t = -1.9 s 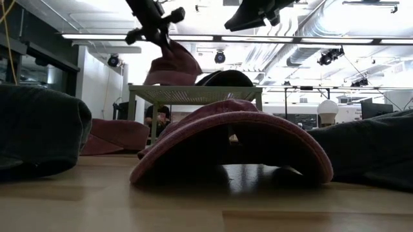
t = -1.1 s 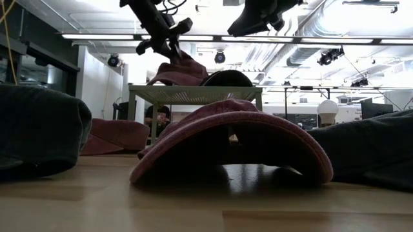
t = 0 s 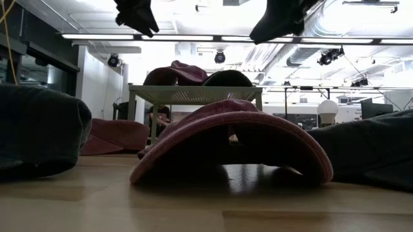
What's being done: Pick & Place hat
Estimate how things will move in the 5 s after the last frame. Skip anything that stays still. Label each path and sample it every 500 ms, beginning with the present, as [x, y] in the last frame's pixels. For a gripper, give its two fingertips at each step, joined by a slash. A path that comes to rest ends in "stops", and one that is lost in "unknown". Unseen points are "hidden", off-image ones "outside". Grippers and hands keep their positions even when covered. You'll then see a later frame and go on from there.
dark green baseball cap: [370, 150] [370, 150] [370, 150] [370, 150] [370, 150] [370, 151] [367, 150] [364, 149] [331, 111] [278, 49] [232, 5]
robot's left gripper: [152, 37]/[157, 32] [140, 49]/[142, 46] [138, 36]/[138, 29] [141, 31]/[140, 22] [140, 36]/[140, 27] [141, 40]/[141, 32] stops
robot's right gripper: [251, 38]/[254, 43] [304, 56]/[305, 64] [348, 82]/[349, 89] [379, 103]/[378, 109] [386, 95]/[379, 107] [407, 130]/[394, 139] [393, 151]/[387, 152] [383, 149]/[382, 149] [344, 79]/[344, 79] [281, 21]/[281, 21] outside

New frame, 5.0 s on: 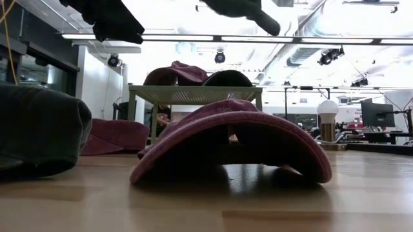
dark green baseball cap: [232, 5] [220, 28] [211, 48] [217, 57] [217, 65] [218, 67] stops
robot's left gripper: [141, 40]/[142, 31] [142, 39]/[144, 29] [140, 42]/[142, 33] [140, 42]/[142, 33] [140, 43]/[142, 34] [140, 43]/[142, 34] [140, 43]/[142, 34] [140, 43]/[142, 34] [140, 43]/[142, 34] [139, 44]/[141, 36] [140, 53]/[140, 50]
robot's right gripper: outside [225, 17]/[225, 17] [220, 33]/[220, 33] [225, 42]/[225, 42] [225, 58]/[225, 58] [231, 62]/[231, 62] [229, 61]/[229, 62] [228, 62]/[229, 62] [224, 60]/[229, 63] [225, 33]/[231, 39] [231, 18]/[234, 25]

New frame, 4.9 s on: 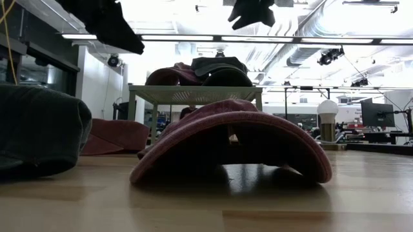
maroon baseball cap: [110, 137] [110, 137] [110, 137] [110, 137] [110, 137] [109, 137] [103, 138] [97, 138] [97, 119] [106, 82] [116, 43]
robot's left gripper: [141, 51]/[142, 47] [116, 75]/[116, 72] [100, 91]/[103, 91] [94, 94]/[105, 97] [80, 110]/[92, 118] [83, 120]/[97, 124] [74, 131]/[84, 135] [76, 132]/[76, 133] [85, 111]/[85, 111] [99, 63]/[99, 63] outside
robot's right gripper: [229, 20]/[233, 27] [240, 2]/[242, 11] outside/[246, 0] outside/[250, 2] [260, 2]/[261, 10] outside/[286, 5] outside outside outside outside outside

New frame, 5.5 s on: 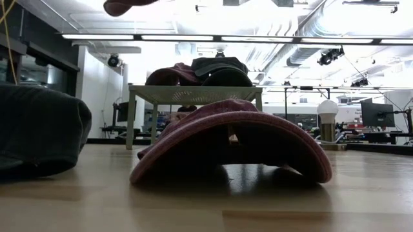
maroon baseball cap: [127, 4] hidden hidden hidden hidden [191, 2] [179, 5] [176, 5] [183, 7] [189, 11] [194, 12]

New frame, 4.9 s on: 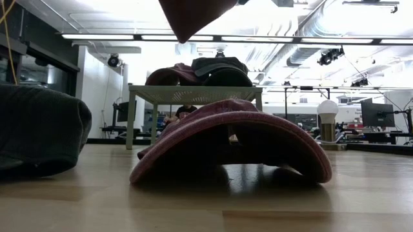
maroon baseball cap: [194, 12] [191, 14] [189, 15] [188, 16] [187, 17] [186, 18] [185, 19] hidden hidden hidden hidden
robot's right gripper: outside outside outside outside outside [209, 8]/[209, 8] [210, 10]/[210, 10] [211, 6]/[212, 11] outside/[231, 8] [232, 4]/[234, 12] [243, 6]/[245, 14]

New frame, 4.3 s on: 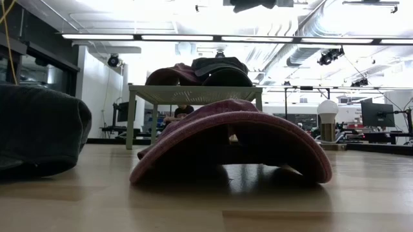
maroon baseball cap: hidden hidden hidden [161, 31] [169, 41] [174, 50] [176, 55] [177, 59] [177, 63] stops
robot's left gripper: outside outside outside outside [167, 19]/[166, 19] [174, 28]/[174, 28] [178, 41]/[178, 41] [177, 43]/[177, 43] [175, 38]/[175, 39] [175, 25]/[176, 25] [166, 22]/[165, 19]
robot's right gripper: [232, 4]/[234, 12] [237, 7]/[239, 15] [252, 4]/[254, 12] [257, 4]/[260, 12] [256, 4]/[260, 12] [256, 4]/[260, 12] [256, 4]/[260, 12] [255, 4]/[259, 12] [256, 4]/[260, 12] [255, 2]/[259, 11] [253, 30]/[253, 38]

